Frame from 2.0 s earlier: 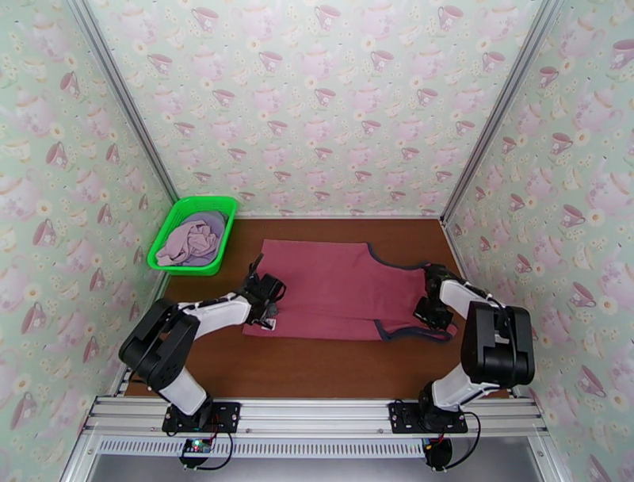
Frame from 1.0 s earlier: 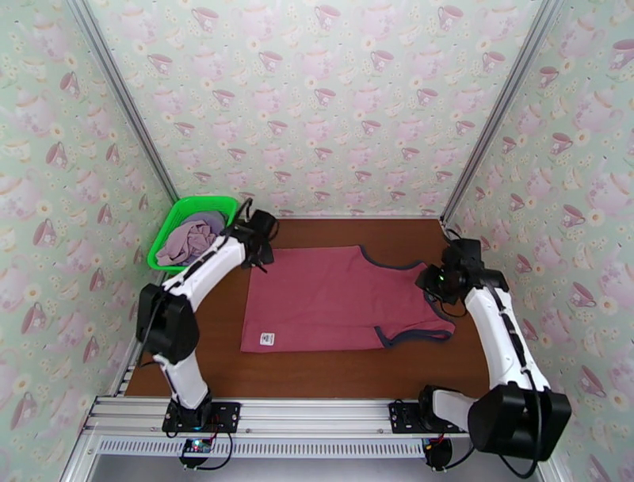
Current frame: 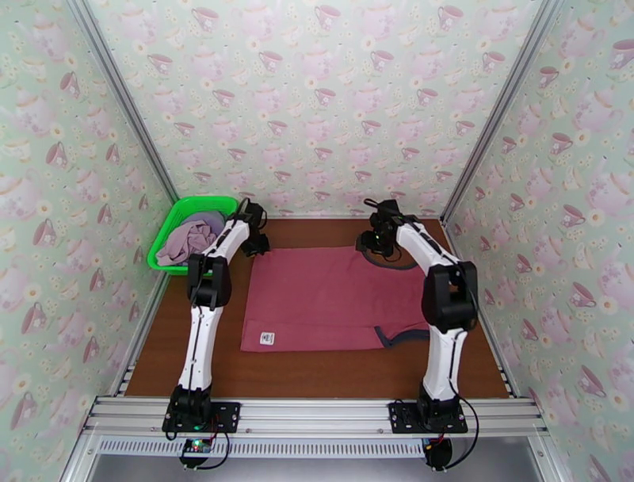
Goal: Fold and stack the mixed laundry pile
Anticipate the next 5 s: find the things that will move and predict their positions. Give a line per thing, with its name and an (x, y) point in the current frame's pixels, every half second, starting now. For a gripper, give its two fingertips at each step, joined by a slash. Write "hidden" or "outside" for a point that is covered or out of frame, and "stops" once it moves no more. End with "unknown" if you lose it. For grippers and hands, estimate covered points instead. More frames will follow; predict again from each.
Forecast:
left gripper: (261, 254)/(266, 252) (262, 253)/(265, 252) (263, 253)/(266, 252) (263, 252)/(266, 251) (262, 262)/(265, 260) (259, 266)/(262, 264) (254, 280)/(258, 277) (250, 294)/(254, 291) (257, 281)/(266, 275) (266, 297)/(269, 294) (253, 294)/(259, 290)
right gripper: (365, 253)/(357, 246) (361, 249)/(353, 244) (360, 248)/(357, 246) (362, 248)/(359, 246) (363, 249)/(360, 247) (367, 260)/(364, 258) (369, 275)/(366, 273) (372, 291)/(369, 288) (369, 287)/(362, 280) (366, 296)/(362, 293) (392, 297)/(388, 294)

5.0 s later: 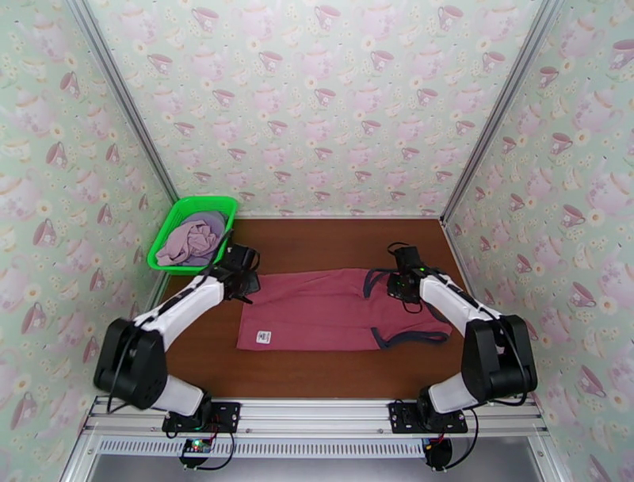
red tank top: (341, 309) (341, 303) (344, 293) (346, 291) (345, 290) (344, 290) (343, 291) (347, 286) (352, 285) (357, 284) (363, 284)
left gripper: (253, 294)/(259, 290) (245, 299)/(250, 294) (246, 304)/(254, 298) (254, 303)/(263, 296) (256, 301)/(264, 294) (258, 299)/(266, 293) (260, 299)/(263, 297) (272, 277)/(275, 275) (290, 273)/(293, 271) (308, 269)/(311, 267) (326, 266)/(329, 264)
right gripper: (392, 297)/(388, 294) (401, 293)/(397, 290) (393, 271)/(389, 267) (365, 285)/(360, 278) (316, 321)/(308, 311) (267, 357)/(256, 344) (265, 349)/(262, 346) (279, 328)/(276, 325) (300, 325)/(297, 322) (321, 321)/(318, 318) (342, 317)/(339, 314)

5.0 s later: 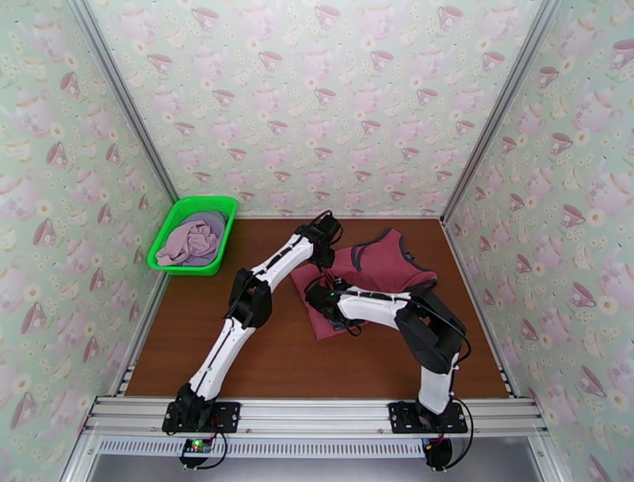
red tank top: (363, 284) (363, 284) (363, 284) (363, 284) (364, 284) (364, 283) (369, 280) (360, 295) (356, 298) stops
left gripper: (326, 266)/(329, 264) (329, 267)/(338, 262) (305, 271)/(313, 267) (305, 284)/(308, 282) (305, 280)/(309, 278) (303, 278)/(308, 276) (310, 278)/(314, 276) (304, 264)/(308, 262) (301, 262)/(305, 260) stops
right gripper: (342, 317)/(339, 314) (351, 315)/(344, 306) (332, 327)/(325, 319) (317, 335)/(313, 330) (323, 338)/(319, 333) (339, 323)/(335, 318) (349, 319)/(346, 315) (325, 310)/(322, 306) (326, 297)/(323, 294) (335, 285)/(332, 281) (345, 272)/(342, 269)

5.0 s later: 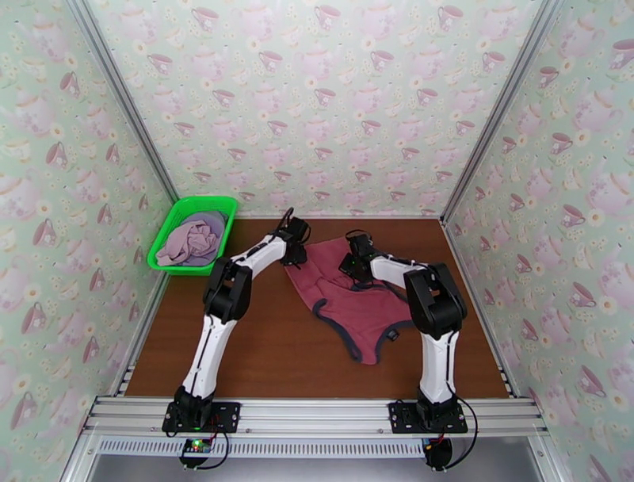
red tank top: (352, 297) (346, 297) (340, 297) (335, 297) (335, 297) (335, 297) (331, 297) (327, 302) (326, 303) (325, 298) (322, 281)
left gripper: (297, 264)/(301, 262) (305, 300)/(305, 283) (313, 337)/(308, 304) (322, 367)/(314, 325) (335, 370)/(330, 345) (340, 365)/(337, 355) (331, 363)/(330, 359) (326, 369)/(325, 365) (322, 369)/(321, 365) (324, 358)/(323, 354) (310, 288)/(310, 285)
right gripper: (345, 272)/(342, 269) (364, 270)/(379, 266) (384, 269)/(415, 263) (399, 269)/(444, 261) (397, 277)/(439, 264) (395, 280)/(434, 265) (390, 322)/(406, 291) (389, 354)/(386, 328) (383, 353)/(380, 345) (379, 331)/(378, 327) (356, 272)/(355, 268)

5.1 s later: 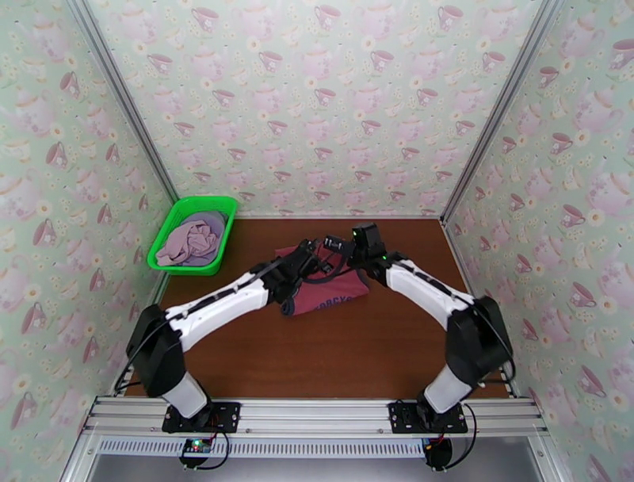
red tank top: (321, 278) (320, 272) (318, 271) (318, 270) (318, 267) (316, 259) (313, 247) (311, 240) stops
left gripper: (306, 272)/(307, 269) (293, 250)/(295, 248) (287, 246)/(291, 243) (283, 244)/(290, 241) (294, 261)/(299, 259) (296, 260)/(300, 258) (291, 247)/(294, 245) (284, 228)/(287, 223) (250, 218)/(254, 209) (204, 233)/(213, 226) (199, 242)/(207, 238)
right gripper: (351, 258)/(350, 254) (338, 246)/(337, 242) (338, 241)/(339, 237) (348, 240)/(355, 235) (339, 261)/(339, 257) (333, 262)/(330, 259) (331, 250)/(328, 247) (335, 241)/(332, 236) (339, 255)/(338, 245) (329, 288)/(329, 276) (317, 297)/(317, 285)

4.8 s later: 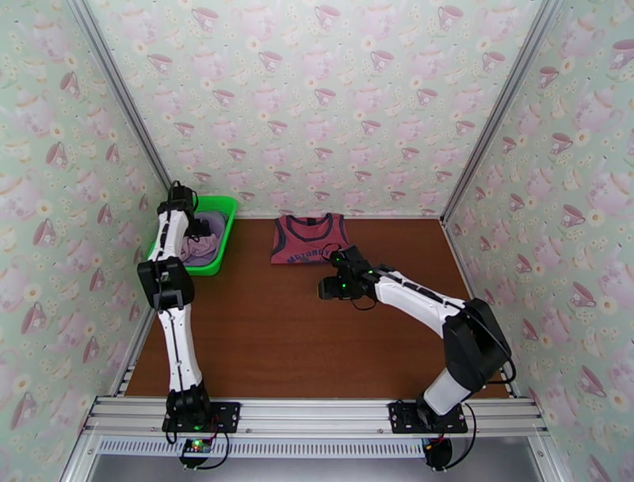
light pink garment: (187, 243) (188, 244) (190, 232) (208, 230) (287, 263) (323, 285) (295, 289) (292, 313) (324, 336) (332, 340) (332, 340)
left gripper: (200, 241)/(210, 235) (198, 244)/(202, 242) (198, 219)/(202, 216) (214, 206)/(217, 202) (293, 245)/(296, 241) (326, 272)/(328, 268) (288, 281)/(290, 277) (303, 303)/(305, 299) (359, 330)/(367, 327) (344, 319)/(356, 310) (300, 326)/(309, 313)
right gripper: (320, 297)/(320, 285) (313, 298)/(313, 286) (322, 302)/(322, 289) (335, 307)/(335, 293) (359, 315)/(359, 301) (377, 317)/(377, 303) (385, 310)/(385, 294) (384, 305)/(384, 289) (392, 311)/(393, 296) (396, 298)/(399, 283) (362, 303)/(361, 289)

